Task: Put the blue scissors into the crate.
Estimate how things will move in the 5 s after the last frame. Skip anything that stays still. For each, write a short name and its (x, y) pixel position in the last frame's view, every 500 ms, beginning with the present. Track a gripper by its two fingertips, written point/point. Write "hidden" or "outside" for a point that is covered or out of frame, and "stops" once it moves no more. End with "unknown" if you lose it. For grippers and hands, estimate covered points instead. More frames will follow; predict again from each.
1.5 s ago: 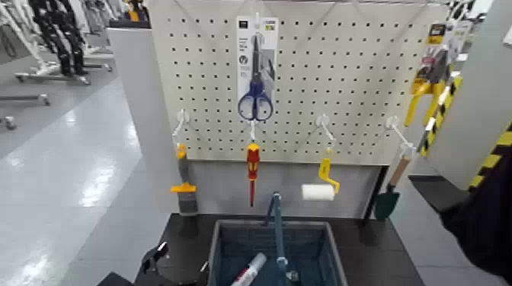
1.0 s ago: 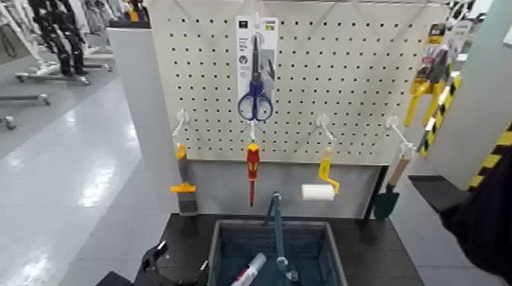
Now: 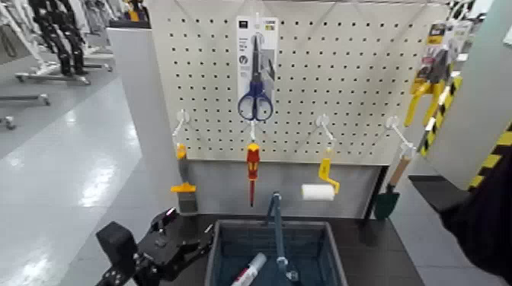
blue scissors on white card: (257, 69) (257, 69) (257, 69) (257, 69) (257, 69) (257, 69) (257, 69) (257, 69) (254, 66) (253, 63) (256, 56)
robot's left gripper: (176, 214)/(213, 231) (182, 183)/(214, 202) (188, 153)/(218, 173) (201, 131)/(229, 152) (209, 106)/(237, 128) (220, 85)/(245, 107) (230, 68)/(253, 91) (243, 62)/(260, 80) (255, 67)/(256, 68) (256, 65)/(256, 66) (258, 60)/(259, 60)

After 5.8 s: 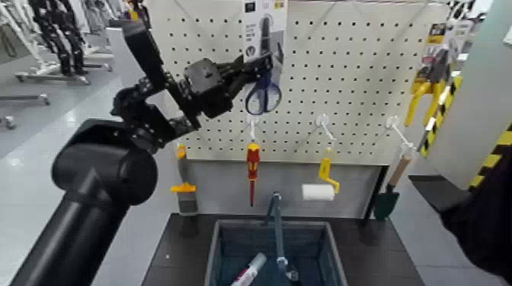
blue scissors on white card: (265, 54) (273, 104) (264, 145) (252, 169) (247, 194) (246, 216) (246, 234) (262, 262) (266, 270) stops
robot's left gripper: (269, 60)/(270, 61) (282, 108)/(283, 108) (268, 148)/(269, 148) (255, 168)/(256, 168) (250, 192)/(251, 192) (248, 216)/(248, 217) (248, 231)/(249, 232) (243, 231)/(254, 242) (232, 225)/(253, 248) (212, 220)/(241, 248) (173, 243)/(215, 262)

